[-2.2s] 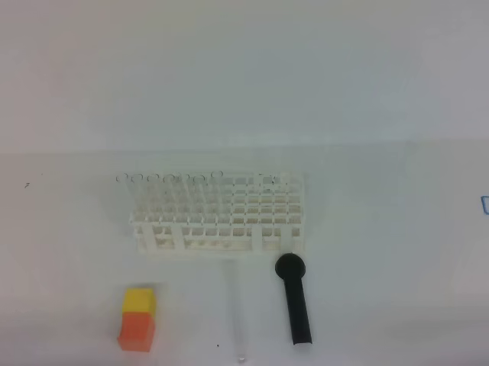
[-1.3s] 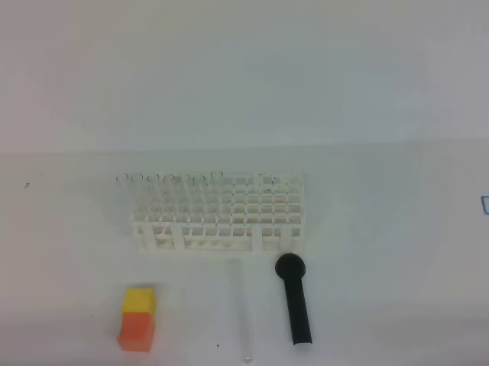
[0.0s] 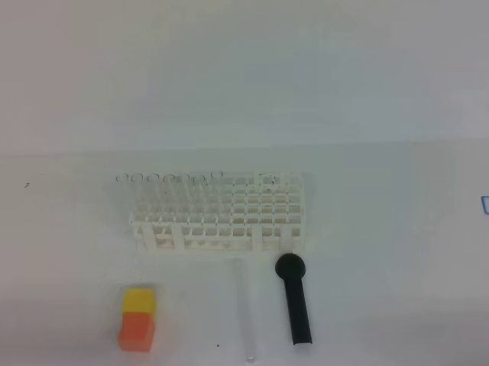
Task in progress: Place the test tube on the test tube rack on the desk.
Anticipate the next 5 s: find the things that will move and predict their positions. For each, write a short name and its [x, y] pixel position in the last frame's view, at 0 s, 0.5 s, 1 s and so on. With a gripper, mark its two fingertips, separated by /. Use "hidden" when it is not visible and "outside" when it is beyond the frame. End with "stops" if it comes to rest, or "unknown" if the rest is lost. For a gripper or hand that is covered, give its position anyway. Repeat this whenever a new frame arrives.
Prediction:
left gripper: outside outside outside outside outside [170, 287]/[199, 293] [207, 319]/[237, 321] [223, 331]/[253, 331] [225, 337]/[256, 336] [221, 340]/[254, 341] [217, 344]/[252, 346]

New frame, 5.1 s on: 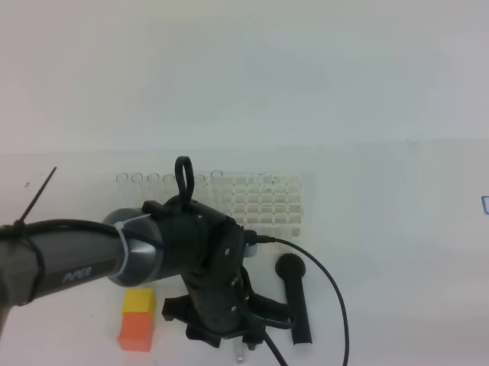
clear glass test tube: [238, 311] [232, 312] [227, 312] [224, 313] [222, 313] hidden [203, 175] [153, 179] [110, 207] [123, 242] [137, 253]
left gripper: [216, 345]/[252, 347] [212, 346]/[245, 349] [208, 347]/[238, 350] [207, 348]/[231, 351] [208, 348]/[225, 351] [208, 330]/[224, 332] [195, 241]/[212, 253] [153, 219]/[175, 233] [128, 258]/[152, 271] [136, 278]/[159, 294] [143, 283]/[165, 300]
right gripper: outside outside outside outside outside outside outside outside outside [452, 284]/[450, 335] [333, 240]/[328, 296]

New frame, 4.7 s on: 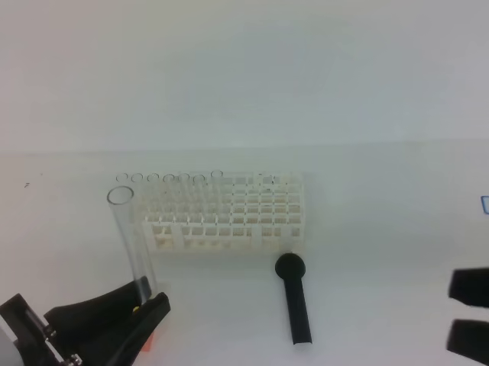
clear glass test tube: [137, 253] [137, 253] [133, 250] [133, 251] [134, 251] [133, 253] [132, 254] [174, 194] [187, 185] stops
left gripper: [143, 283]/[165, 300] [143, 283]/[165, 300] [143, 283]/[165, 300] [143, 283]/[165, 300] [144, 284]/[166, 301] [143, 284]/[169, 304] [138, 281]/[173, 309] [126, 292]/[147, 311] [55, 325]/[69, 336] [46, 338]/[59, 345] [37, 350]/[49, 355]
right gripper: [452, 284]/[450, 335] [254, 211]/[247, 271] [175, 187]/[163, 246] [116, 194]/[103, 256] [93, 200]/[80, 246] [95, 199]/[86, 226] [92, 201]/[84, 228] [146, 138]/[133, 159] [159, 128]/[145, 148] stops

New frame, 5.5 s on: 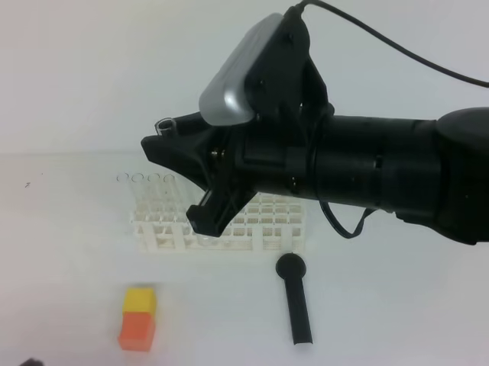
clear glass test tube: [186, 185] [194, 180] [215, 163] [231, 133] [236, 133] [237, 138] [232, 167] hidden hidden hidden [238, 185]
right gripper: [158, 128]/[144, 148] [166, 122]/[153, 142] [189, 109]/[176, 127] [220, 82]/[205, 94] [234, 86]/[218, 92] [236, 89]/[219, 95] [230, 125]/[213, 130] [231, 133]/[214, 138] [231, 145]/[215, 149] [235, 151]/[218, 156] [238, 148]/[222, 153]

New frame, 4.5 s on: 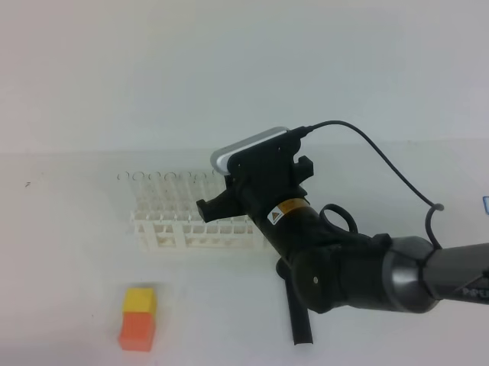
clear glass test tube: hidden [238, 185] [243, 191] [247, 194] stops
right gripper: [235, 151]/[218, 156] [238, 148]/[222, 153] [245, 160]/[228, 165] [248, 167]/[232, 172] [256, 150]/[239, 154] [294, 66]/[270, 69] [363, 0]/[331, 0] [487, 0]/[462, 0] outside outside outside

